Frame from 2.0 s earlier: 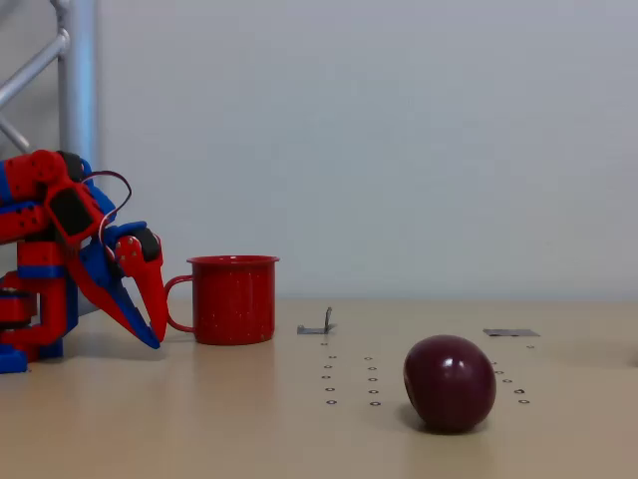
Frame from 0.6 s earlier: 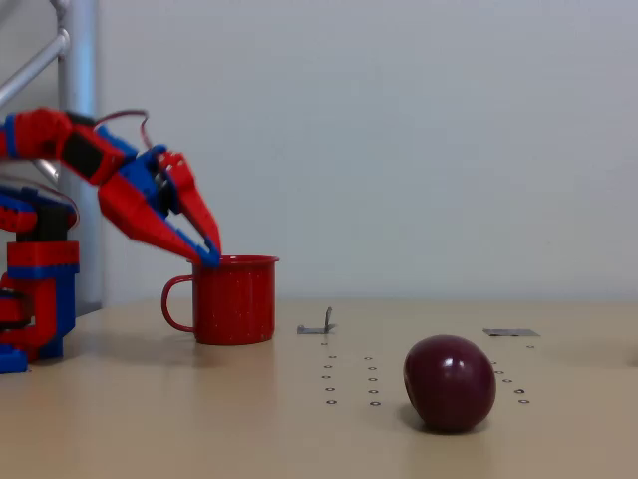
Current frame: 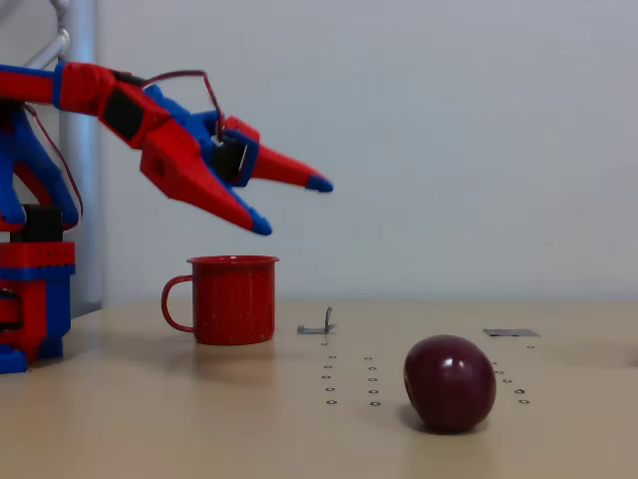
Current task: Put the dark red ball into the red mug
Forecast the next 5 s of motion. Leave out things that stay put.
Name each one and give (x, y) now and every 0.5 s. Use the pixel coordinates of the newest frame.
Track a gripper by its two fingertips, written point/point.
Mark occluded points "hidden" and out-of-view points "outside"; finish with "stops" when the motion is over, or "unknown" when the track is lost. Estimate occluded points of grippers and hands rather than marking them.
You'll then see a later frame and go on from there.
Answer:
dark red ball: (450, 383) (450, 383) (450, 383) (450, 383) (450, 383) (453, 384) (458, 385) (463, 386) (470, 385) (478, 384) (483, 383)
gripper: (269, 232)/(341, 201) (304, 223)/(370, 183) (321, 281)/(362, 260) (327, 323)/(377, 304) (379, 325)/(430, 302) (406, 377)/(455, 346) (417, 393)/(465, 360) (427, 408)/(468, 374) (454, 394)/(490, 360) (465, 390)/(500, 356) (486, 394)/(517, 358)

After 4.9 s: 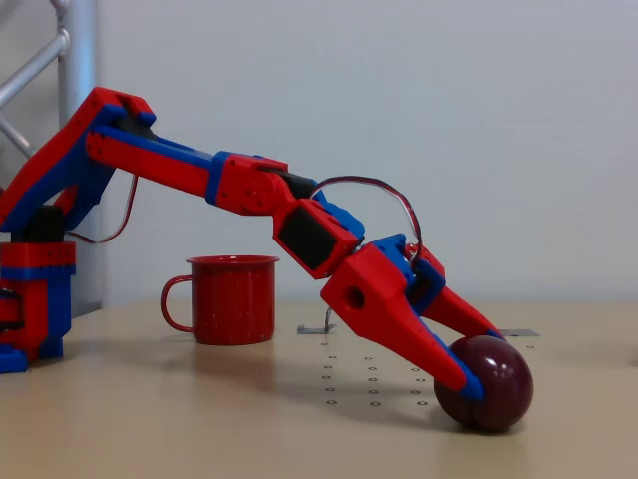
dark red ball: (483, 383) (483, 384) (483, 385) (425, 302) (366, 219) (287, 186) (233, 211) hidden hidden hidden hidden
gripper: (481, 393)/(513, 358) (488, 406)/(518, 371) (487, 412)/(517, 377) (421, 385)/(471, 351) (353, 239)/(403, 217) (278, 205)/(319, 187) (208, 236)/(244, 218) (224, 253)/(254, 233) (246, 273)/(270, 249) (260, 250)/(282, 227) (219, 205)/(219, 205)

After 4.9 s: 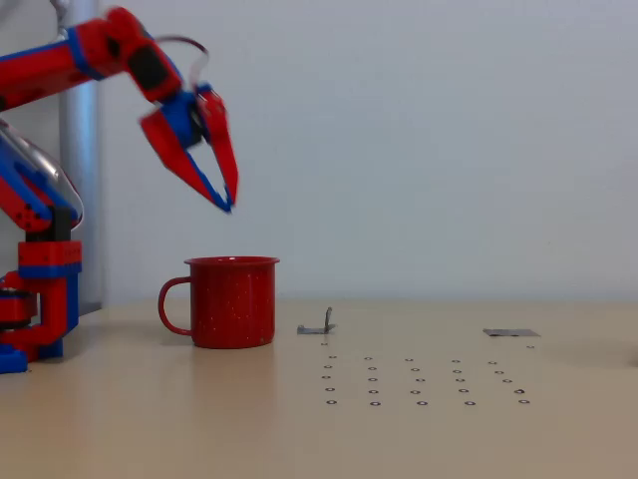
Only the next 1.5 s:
gripper: (235, 212)/(235, 212) (189, 279)/(189, 279) (135, 359)/(135, 359) (132, 363)/(132, 363)

